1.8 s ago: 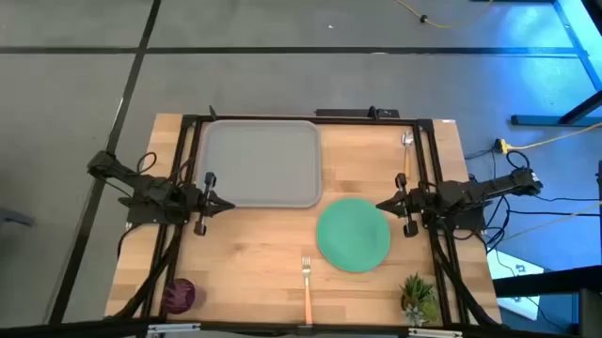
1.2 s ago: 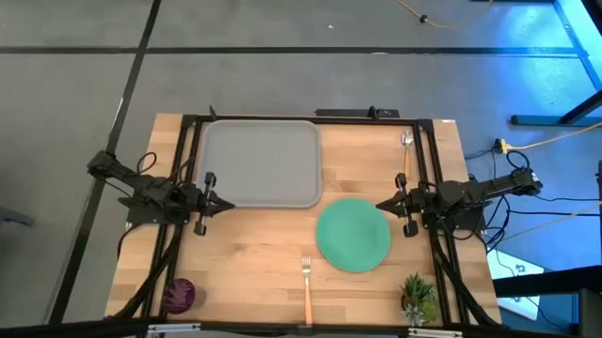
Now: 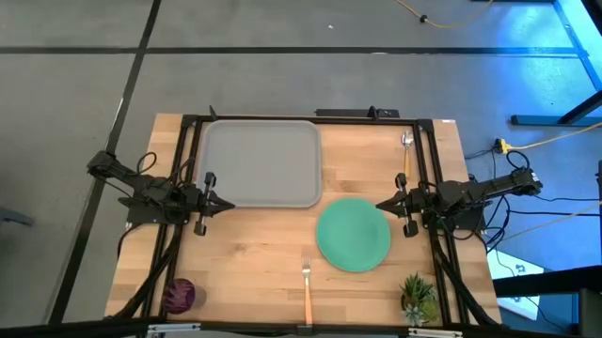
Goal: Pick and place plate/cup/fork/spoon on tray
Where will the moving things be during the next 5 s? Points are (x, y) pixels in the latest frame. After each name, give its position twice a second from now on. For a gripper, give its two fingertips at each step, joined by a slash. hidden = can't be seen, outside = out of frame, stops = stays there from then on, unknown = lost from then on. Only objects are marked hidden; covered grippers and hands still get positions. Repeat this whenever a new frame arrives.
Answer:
robot's left gripper: (235, 207)/(235, 207) (234, 200)/(234, 200) (222, 188)/(222, 188) (219, 203)/(219, 203) (230, 218)/(230, 218) (234, 216)/(234, 217) (263, 191)/(263, 191) (280, 184)/(280, 184) (285, 192)/(285, 192) (286, 196)/(288, 198) (277, 222)/(275, 225)
robot's right gripper: (376, 207)/(376, 206) (376, 207)/(376, 206) (379, 197)/(379, 196) (378, 196)/(378, 195) (376, 199)/(376, 198) (376, 197)/(376, 196) (382, 191)/(382, 191) (374, 192)/(374, 191) (370, 198)/(370, 198) stops

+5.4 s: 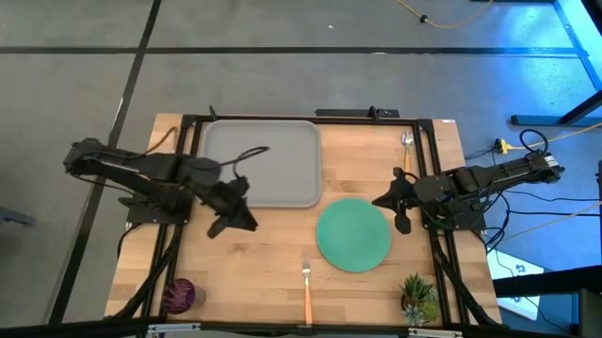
robot's left gripper: (257, 226)/(256, 230) (248, 223)/(247, 226) (253, 215)/(251, 220) (244, 213)/(242, 217) (215, 206)/(213, 211) (193, 239)/(191, 244) (193, 266)/(191, 271) (190, 280)/(188, 285) (190, 278)/(188, 283) (188, 278)/(186, 283) (187, 284)/(186, 289)

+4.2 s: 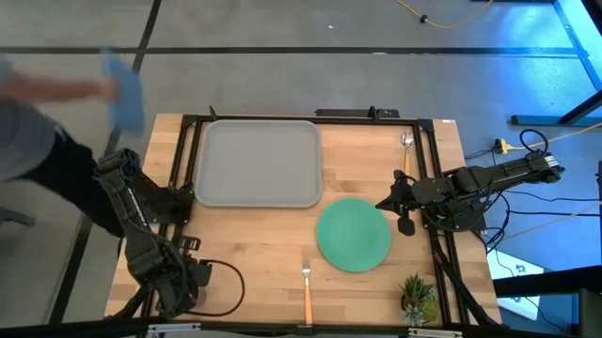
purple cup: (183, 296) (183, 296) (183, 296) (183, 296) (183, 296) (185, 297) (186, 297) (200, 276) (215, 241) (223, 196) (223, 171)
robot's left gripper: (189, 276)/(188, 281) (188, 283)/(186, 288) (186, 285)/(185, 291) (188, 283)/(186, 288) (188, 287)/(187, 292) (191, 288)/(189, 293) (192, 287)/(191, 291) (198, 270)/(198, 270) (213, 223)/(213, 223) (219, 176)/(219, 176) (217, 136)/(217, 136)

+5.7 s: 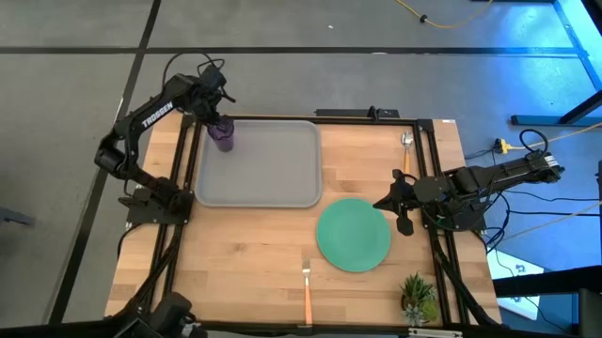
robot's left gripper: (211, 124)/(211, 124) (209, 123)/(211, 125) (207, 112)/(210, 114) (221, 98)/(223, 99) (234, 134)/(236, 136) (227, 155)/(229, 158) (231, 172)/(233, 175) stops
robot's right gripper: (373, 207)/(373, 206) (373, 207)/(373, 206) (373, 207)/(373, 206) (370, 206)/(370, 205) (368, 204)/(368, 203) (374, 194)/(373, 193) (368, 198)/(368, 198) (358, 198)/(359, 195) (355, 196)/(356, 195) (347, 198)/(348, 195) (341, 202)/(340, 199)

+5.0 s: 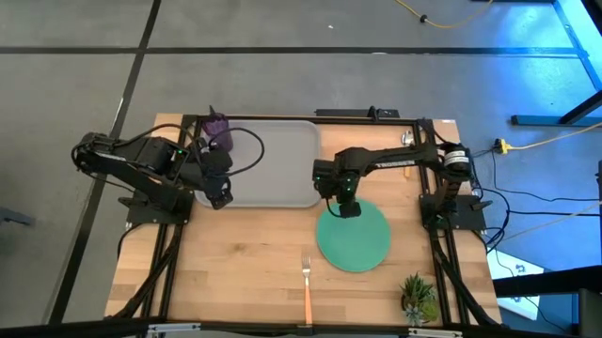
robot's right gripper: (341, 202)/(340, 198) (336, 203)/(334, 199) (334, 205)/(332, 202) (334, 204)/(332, 201) (335, 206)/(333, 203) (333, 205)/(332, 204) (333, 204)/(333, 204) (329, 199)/(329, 199) (330, 199)/(329, 196) (328, 201)/(326, 198) (326, 206)/(324, 203)

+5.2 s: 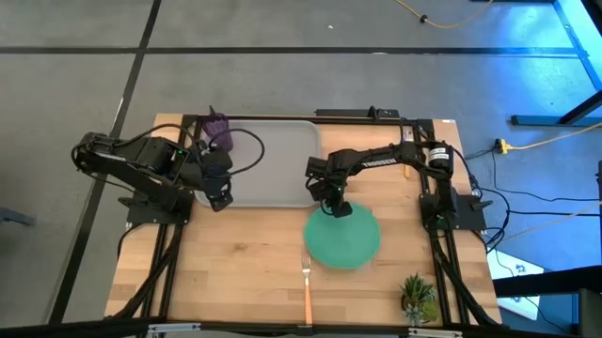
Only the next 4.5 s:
robot's right gripper: (328, 208)/(327, 204) (327, 206)/(327, 206) (326, 196)/(326, 196) (334, 197)/(334, 196) (337, 189)/(336, 186) (348, 196)/(348, 194) (361, 220)/(361, 218) (379, 267)/(379, 265) (374, 272)/(374, 270) (366, 275)/(366, 274)

